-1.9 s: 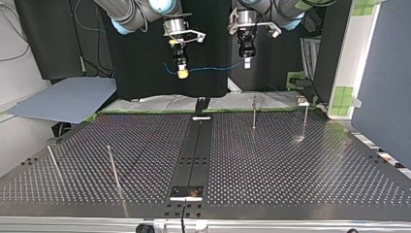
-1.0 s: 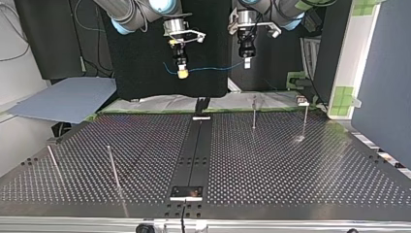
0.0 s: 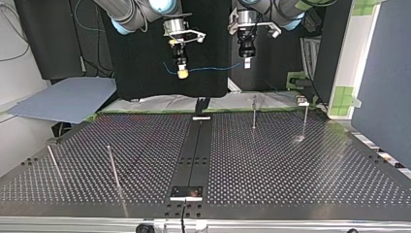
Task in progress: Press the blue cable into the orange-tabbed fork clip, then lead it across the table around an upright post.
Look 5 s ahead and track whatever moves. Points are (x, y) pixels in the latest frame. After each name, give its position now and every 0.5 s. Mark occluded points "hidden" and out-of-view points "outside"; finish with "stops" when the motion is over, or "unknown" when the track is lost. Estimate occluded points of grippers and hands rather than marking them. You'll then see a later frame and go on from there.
blue cable: (213, 68) (213, 66) (213, 66) (214, 72) (216, 77) (219, 83) (225, 87) (230, 88) (230, 89) (229, 92) (229, 95)
robot's left gripper: (247, 67) (248, 63) (248, 63) (248, 63) (248, 64) (257, 72) (261, 77) (267, 76) (269, 85) (269, 91) (272, 95)
robot's right gripper: (184, 74) (184, 74) (184, 74) (191, 72) (188, 77) (185, 94) (194, 98) (200, 100) (197, 96) (195, 99) (195, 101)

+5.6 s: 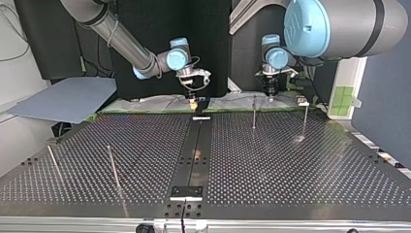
blue cable: (228, 99) (226, 102) (226, 106) stops
robot's left gripper: (271, 101) (270, 105) (271, 112) (272, 114) (277, 114) (271, 106) (266, 94) (265, 93) (263, 95) stops
robot's right gripper: (194, 104) (188, 107) (183, 112) (180, 116) stops

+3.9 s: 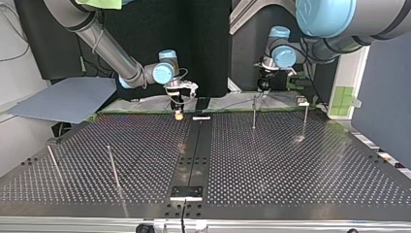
blue cable: (224, 106) (224, 106) (224, 106) (223, 107) (222, 107) (221, 107) (219, 108) (218, 110) stops
robot's left gripper: (263, 94) (261, 95) (260, 95) (260, 94) (249, 93) (247, 96) (243, 102) (241, 105) (240, 114) stops

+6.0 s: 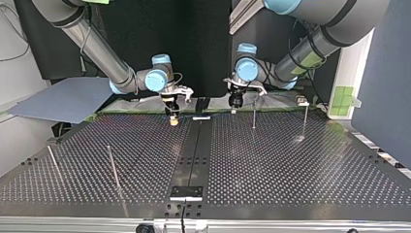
blue cable: (214, 115) (211, 120) (207, 128) (203, 139) (198, 149) (195, 157) (186, 169) (173, 176) (164, 180) (156, 183) (150, 183)
robot's left gripper: (234, 113) (229, 118) (228, 125) (223, 138) (220, 149) (213, 160) (204, 175) (187, 185) (181, 185) (174, 190) (168, 188)
robot's right gripper: (175, 121) (172, 130) (167, 140) (159, 152) (155, 160) (149, 170) (135, 179) (121, 181) (101, 186) (86, 186) (74, 185)

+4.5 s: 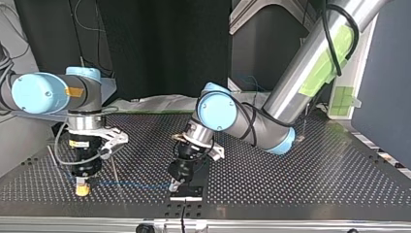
blue cable: (156, 183) (150, 183) (147, 178) (149, 171) (151, 165) (153, 161) (157, 157) (159, 155) (159, 137) (158, 123) (157, 111)
robot's left gripper: (174, 190) (168, 188) (167, 182) (167, 178) (164, 170) (165, 166) (169, 156) (173, 157) (173, 157) (172, 155) (176, 154)
robot's right gripper: (86, 186) (74, 185) (68, 179) (75, 167) (84, 154) (95, 141) (100, 136) (109, 124) (114, 115) (118, 112) (124, 104)

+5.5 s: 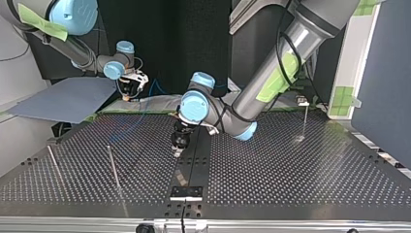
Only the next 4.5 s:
blue cable: (155, 100) (175, 83) (188, 74) (191, 73) stops
robot's left gripper: (176, 153) (176, 149) (170, 138) (164, 129) (161, 132) (146, 138) (137, 144) (136, 144) (144, 143) (140, 141)
robot's right gripper: (127, 96) (125, 95) (124, 96) (122, 101) (118, 107) (116, 109) (120, 105) stops

